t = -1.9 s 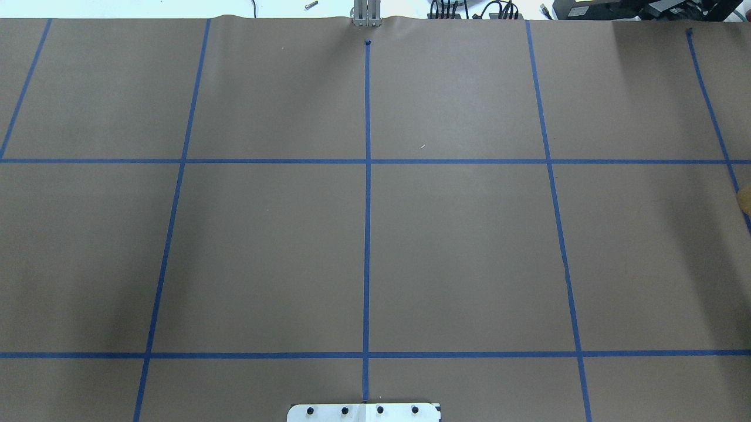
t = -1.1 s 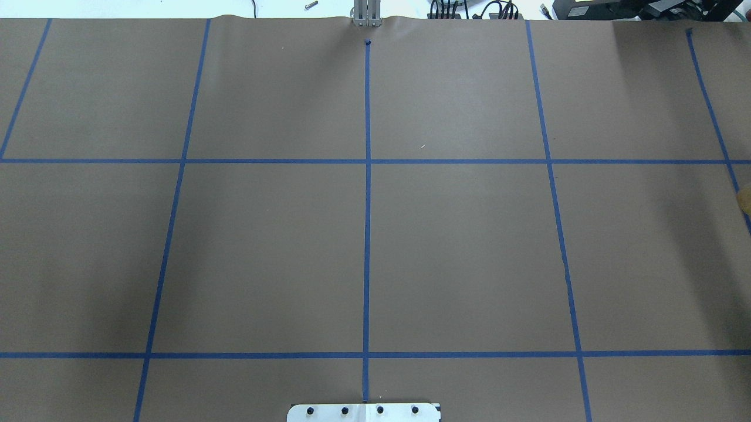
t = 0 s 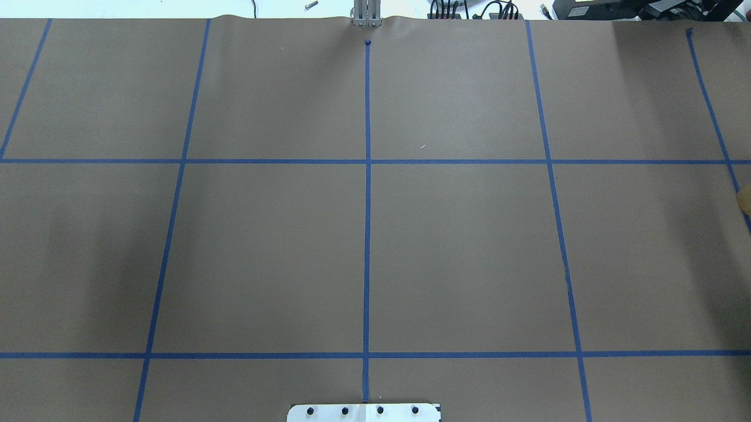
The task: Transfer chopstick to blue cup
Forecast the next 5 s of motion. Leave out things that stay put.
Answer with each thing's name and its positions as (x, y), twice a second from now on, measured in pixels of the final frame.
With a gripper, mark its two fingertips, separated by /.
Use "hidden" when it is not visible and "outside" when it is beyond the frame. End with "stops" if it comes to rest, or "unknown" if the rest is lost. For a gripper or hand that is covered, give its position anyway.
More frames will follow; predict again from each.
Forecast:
blue cup: hidden hidden hidden hidden hidden hidden hidden (61, 90) (156, 124) (251, 157) hidden
left gripper: outside outside outside outside outside outside outside (63, 76)/(73, 79) (162, 112)/(172, 113) (279, 157)/(289, 157) (320, 176)/(330, 176)

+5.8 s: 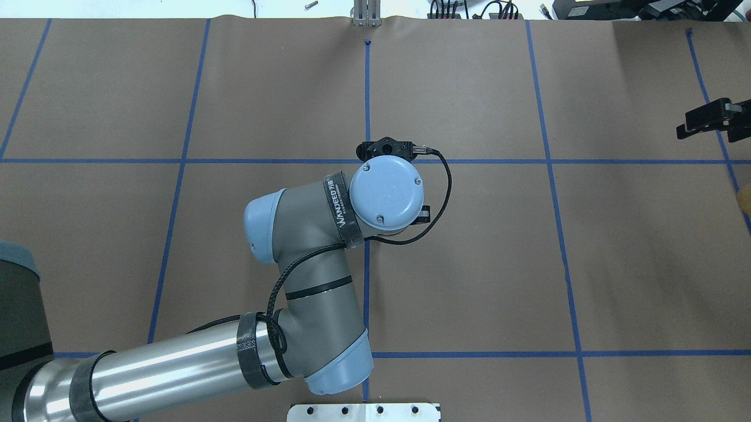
left gripper: (385, 207)/(395, 207) (343, 192)/(387, 193) (227, 151)/(263, 154) (68, 103)/(96, 110) outside outside outside outside outside outside outside

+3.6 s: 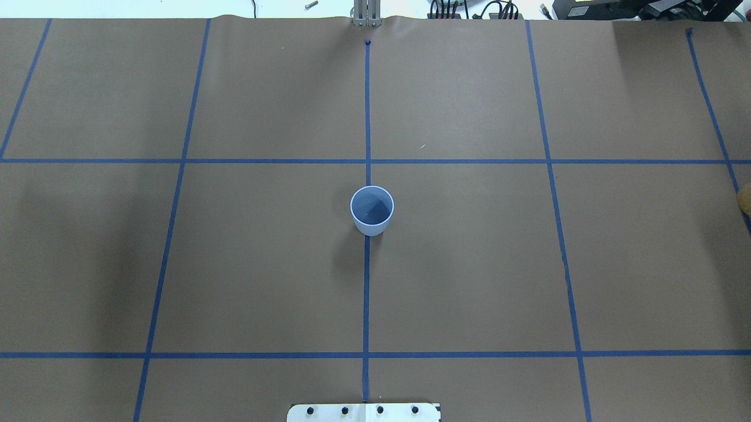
pink chopstick: hidden hidden hidden hidden hidden hidden (585, 98) (457, 116) (404, 142) (398, 172) (395, 194)
right gripper: outside outside outside outside outside outside (620, 47)/(627, 53) (489, 71)/(497, 76) (431, 101)/(439, 107) (420, 136)/(428, 142) (415, 151)/(430, 159)

